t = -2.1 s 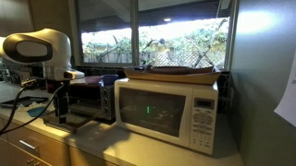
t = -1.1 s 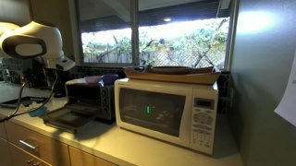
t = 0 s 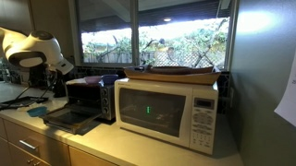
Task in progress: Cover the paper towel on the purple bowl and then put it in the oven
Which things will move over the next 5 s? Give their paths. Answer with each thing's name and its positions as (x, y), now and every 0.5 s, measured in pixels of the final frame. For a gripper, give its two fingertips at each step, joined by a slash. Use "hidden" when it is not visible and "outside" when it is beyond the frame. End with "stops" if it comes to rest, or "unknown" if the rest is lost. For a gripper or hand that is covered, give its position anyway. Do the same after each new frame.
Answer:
white paper towel: (76, 82) (76, 82) (76, 82) (76, 82) (76, 81) (77, 81) (77, 81) (76, 77) (76, 73) (78, 71) (83, 67)
gripper: (64, 89)/(63, 79) (63, 89)/(62, 78) (64, 88)/(63, 77) (63, 87)/(63, 76) (64, 87)/(64, 77) (69, 85)/(68, 80) (70, 83)/(70, 83) (69, 73)/(69, 73) (72, 66)/(72, 66) (74, 62)/(74, 61) (80, 50)/(80, 49)

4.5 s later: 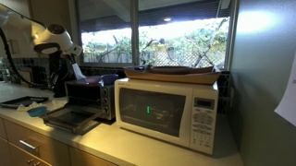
white paper towel: (77, 71) (83, 68) (88, 64) (96, 60) (96, 61) (95, 64) (94, 66) (98, 65) (103, 65) (99, 72) (92, 75)
gripper: (74, 63)/(74, 63) (79, 50)/(79, 50) (90, 48)/(90, 48) (93, 45)/(93, 45) (90, 51)/(90, 51) (88, 52)/(88, 52) (91, 50)/(91, 50) (97, 49)/(97, 49) (97, 48)/(97, 48) (95, 59)/(95, 59) (88, 66)/(88, 66)

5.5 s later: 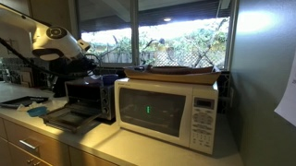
gripper: (89, 69)/(89, 69) (83, 71)/(83, 71) (87, 72)/(78, 73) (82, 82)/(67, 81) (86, 79)/(73, 77) (93, 79)/(84, 76) (94, 82)/(88, 78) (93, 80)/(88, 75) (92, 82)/(88, 76) (89, 81)/(87, 75) (88, 78)/(86, 73)

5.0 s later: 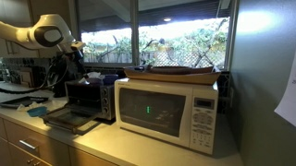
white paper towel: (91, 77) (90, 79) (90, 79) (90, 81) (89, 82) (88, 81) (83, 79) (75, 78) (62, 86) (59, 96) (66, 96)
purple bowl: (95, 81) (95, 81) (95, 81) (94, 81) (94, 81) (92, 81) (86, 79) (78, 78) (65, 86) (62, 95) (69, 96)
gripper: (88, 78)/(86, 73) (88, 76)/(86, 73) (94, 76)/(91, 71) (94, 80)/(91, 75) (93, 81)/(91, 77) (92, 82)/(91, 81) (91, 78)/(91, 78) (78, 78)/(78, 78) (65, 86)/(65, 86) (61, 96)/(61, 96) (71, 95)/(71, 95)

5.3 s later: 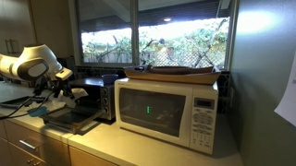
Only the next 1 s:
white paper towel: (71, 97) (75, 97) (78, 97)
purple bowl: (74, 96) (78, 96) (81, 96)

